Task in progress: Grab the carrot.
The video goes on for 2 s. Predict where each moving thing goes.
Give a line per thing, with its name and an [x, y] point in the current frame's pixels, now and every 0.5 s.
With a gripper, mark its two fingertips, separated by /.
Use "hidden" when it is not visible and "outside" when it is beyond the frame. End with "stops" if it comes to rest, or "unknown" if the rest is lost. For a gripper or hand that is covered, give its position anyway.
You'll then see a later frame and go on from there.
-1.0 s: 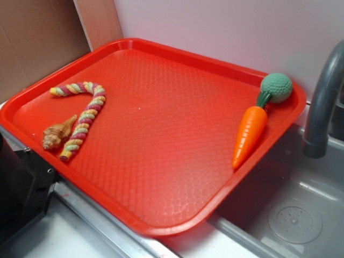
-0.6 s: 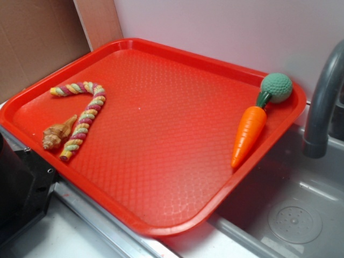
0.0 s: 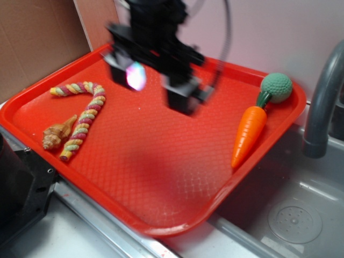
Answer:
orange toy carrot: [250, 130] [249, 129] [243, 124] [186, 118] [110, 78]
green dimpled ball: [276, 88] [276, 88] [276, 88] [267, 84] [266, 83]
robot's right gripper: [140, 92]/[183, 112] [196, 123]/[241, 133] [229, 122]/[272, 130] [192, 115]/[213, 124] [122, 79]/[138, 90]

